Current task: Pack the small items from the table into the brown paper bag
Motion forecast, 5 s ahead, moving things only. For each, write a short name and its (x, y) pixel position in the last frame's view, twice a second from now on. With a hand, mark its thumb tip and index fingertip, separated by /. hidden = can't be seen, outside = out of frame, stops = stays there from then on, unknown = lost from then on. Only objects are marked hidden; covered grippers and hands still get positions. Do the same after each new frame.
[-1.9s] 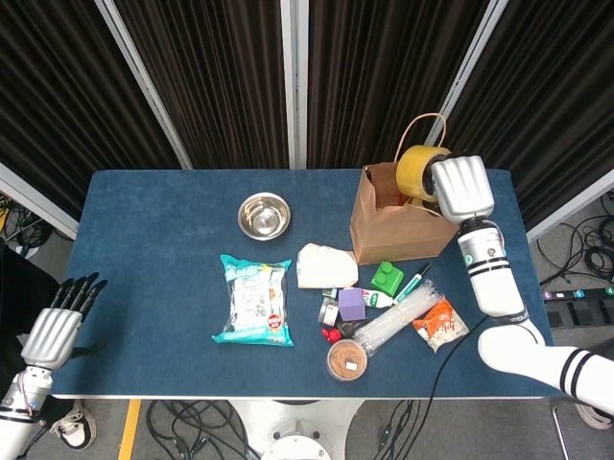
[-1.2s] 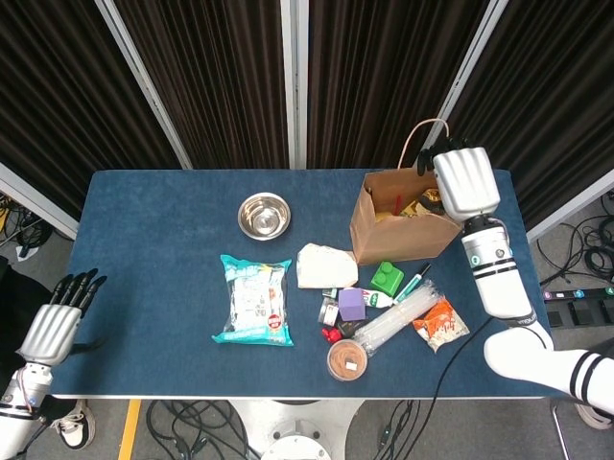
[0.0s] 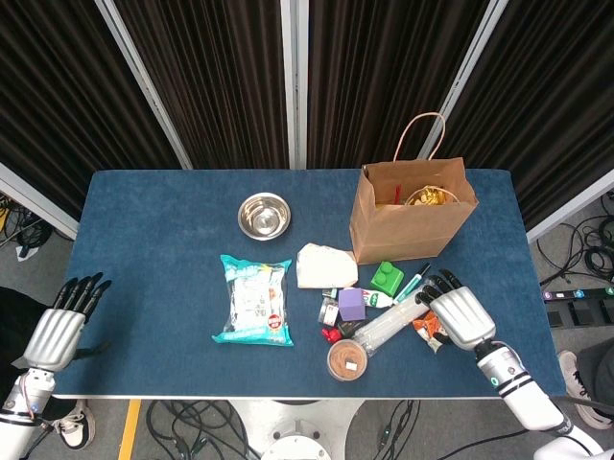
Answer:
bundle of clear plastic straws: (396, 318) (396, 318) (396, 318) (397, 317) (391, 304) (360, 238) (380, 161) (424, 163) (410, 177) (382, 176) (380, 171)
right robot hand: (435, 335)/(418, 299) (413, 343)/(390, 310) (399, 333)/(381, 307) (396, 329)/(381, 304) (392, 319)/(378, 292) (373, 254)/(362, 216) (382, 181)/(391, 140) (414, 178)/(443, 144) (403, 192)/(426, 133) (371, 202)/(388, 123) (313, 294)/(281, 228)

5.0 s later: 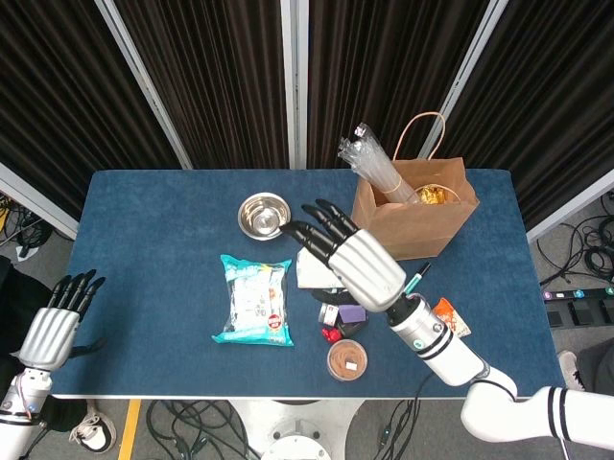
round clear jar with brown contents: (346, 359) (346, 359) (346, 359) (346, 359) (348, 362) (345, 359) (325, 287) (392, 188) (452, 151) (439, 175) (428, 212)
right robot hand: (313, 294)/(281, 228) (335, 334)/(318, 314) (359, 338)/(342, 319) (348, 360)/(325, 340) (345, 370)/(324, 351) (343, 367)/(324, 346) (335, 311)/(310, 273) (402, 224)/(388, 169) (459, 186)/(456, 127) (447, 197)/(446, 150) (441, 204)/(440, 144)

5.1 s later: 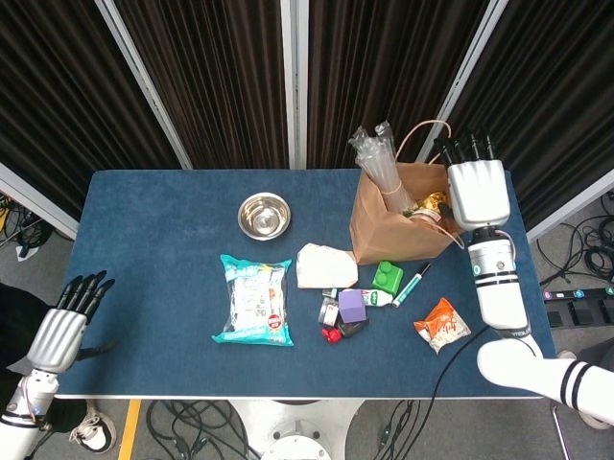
orange snack packet: (441, 325) (441, 325) (441, 325) (441, 325) (441, 327) (440, 330) (434, 323) (407, 280) (422, 214) (445, 182) (433, 196)
right robot hand: (440, 205)/(438, 141) (423, 186)/(438, 113) (436, 292)/(425, 244) (458, 345)/(440, 302) (456, 351)/(437, 307) (449, 347)/(434, 310) (445, 335)/(432, 300) (421, 293)/(406, 255) (435, 232)/(429, 190) (456, 202)/(459, 159) (442, 199)/(449, 142)

